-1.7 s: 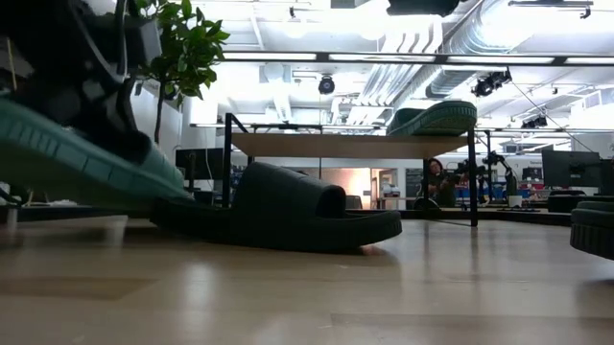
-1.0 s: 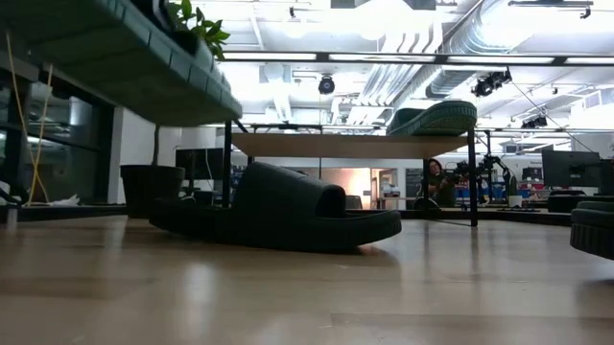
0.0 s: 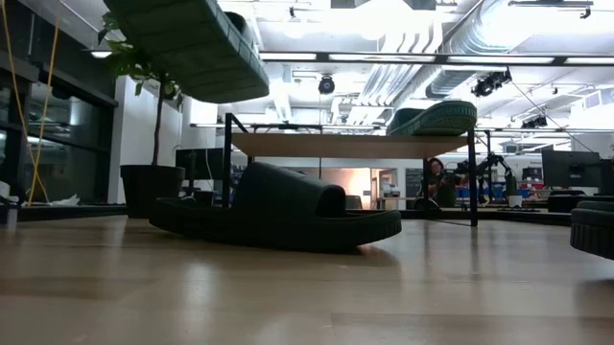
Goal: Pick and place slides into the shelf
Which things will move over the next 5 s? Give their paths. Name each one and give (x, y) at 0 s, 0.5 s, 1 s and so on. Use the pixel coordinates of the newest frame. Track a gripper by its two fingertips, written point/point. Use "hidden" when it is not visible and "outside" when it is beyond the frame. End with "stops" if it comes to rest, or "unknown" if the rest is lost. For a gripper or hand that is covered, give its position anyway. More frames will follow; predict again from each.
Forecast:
green slide sandal: (184, 34) (231, 22) (254, 12) (258, 10) (263, 8) (272, 6) (275, 6) (275, 6) (270, 4) (264, 2) (262, 3)
robot's left gripper: (229, 36)/(228, 37) (267, 14)/(267, 15) outside outside outside outside outside outside outside outside outside

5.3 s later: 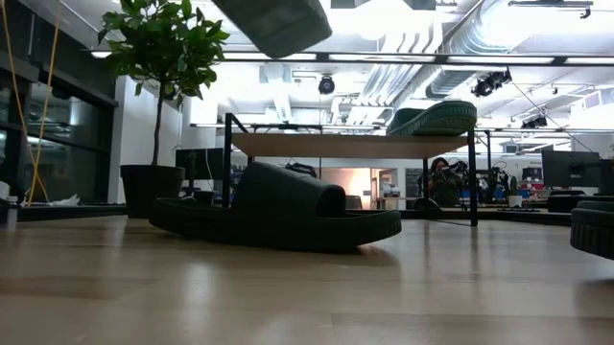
green slide sandal: (263, 6) (255, 10) (260, 11) (265, 13) (271, 15) (268, 15) (266, 15) (264, 16) (265, 23) (269, 34) (277, 36)

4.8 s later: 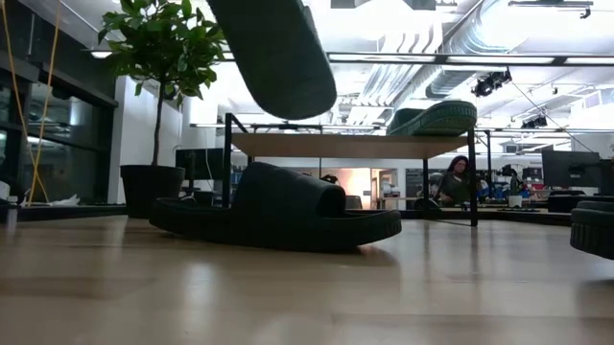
green slide sandal: (269, 34) (290, 40) (311, 46) (333, 53) (336, 72) (341, 88) (355, 91) (366, 98) (366, 108) (374, 112) (382, 118)
green slide sandal: (433, 120) (433, 120) (433, 120) (433, 120) (433, 120) (433, 120) (437, 119) (438, 119) (436, 119) (445, 121) (448, 122)
wooden shelf with black frame: (350, 165) (350, 165) (350, 165) (350, 165) (350, 165) (351, 165) (354, 165) (356, 165) (356, 166) (367, 166) (374, 167)
robot's right gripper: outside outside outside outside (340, 18)/(338, 18) (343, 47)/(341, 46) (364, 55)/(362, 54) (374, 66)/(372, 66) (371, 90)/(369, 90) (385, 96)/(383, 96) (393, 105)/(388, 105)

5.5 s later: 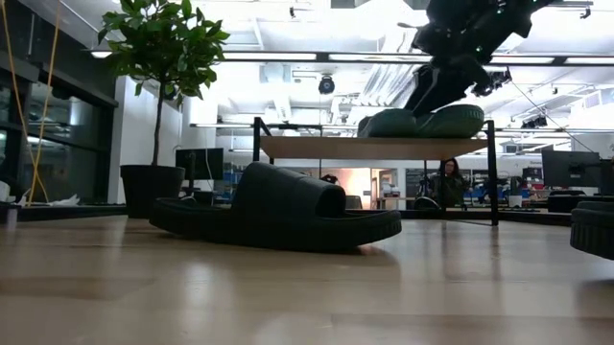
robot's left gripper: outside outside outside (263, 27)/(262, 21) (264, 35)/(264, 29) (264, 35)/(264, 29) (264, 35)/(264, 29) (264, 35)/(264, 29) (263, 35)/(263, 30) (260, 42)/(259, 38) (257, 30)/(255, 20)
robot's right gripper: (412, 116)/(403, 114) (408, 76)/(402, 77) (399, 78)/(399, 81) (369, 96)/(372, 96) (362, 109)/(368, 104) (372, 112)/(377, 103) (393, 119)/(399, 106) (402, 116)/(409, 102) (376, 92)/(383, 86) (373, 71)/(375, 70) (379, 45)/(372, 47)

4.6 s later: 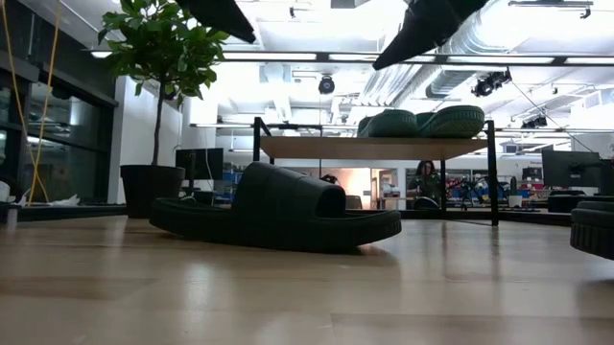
black slide sandal: (276, 213) (276, 213) (276, 213) (276, 213) (276, 213) (276, 213) (276, 213) (275, 212) (274, 207) (261, 189) (246, 161)
robot's left gripper: (259, 40)/(257, 35) (257, 31)/(256, 21) (239, 19)/(233, 3) (220, 20)/(212, 2) (218, 29)/(210, 10) (218, 30)/(211, 11) (218, 31)/(210, 12) (218, 31)/(210, 12) (218, 31)/(210, 12) (218, 31)/(210, 12) (214, 30)/(202, 13)
robot's right gripper: (374, 67)/(374, 68) (379, 47)/(371, 49) (357, 72)/(347, 67) (339, 98)/(330, 81) (338, 132)/(327, 108) (348, 141)/(338, 112) (344, 204)/(332, 167) (324, 202)/(317, 169) (318, 191)/(315, 175) (314, 181)/(314, 180) (290, 142)/(290, 142)

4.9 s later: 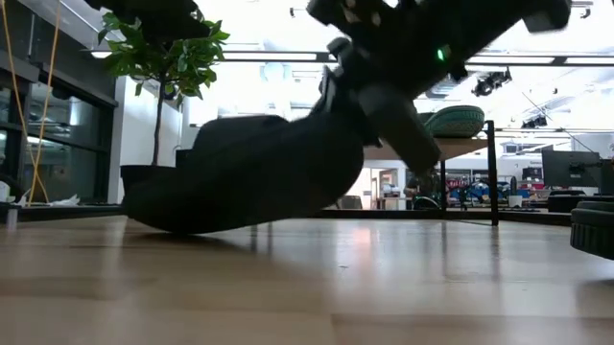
black slide sandal: (246, 174) (247, 109) (240, 5) hidden hidden hidden hidden hidden hidden hidden hidden
robot's left gripper: (216, 29)/(205, 10) (205, 24)/(185, 5) outside outside outside outside outside outside outside outside outside
robot's right gripper: (291, 149)/(291, 149) (293, 119)/(293, 119) outside outside outside outside outside outside outside outside outside

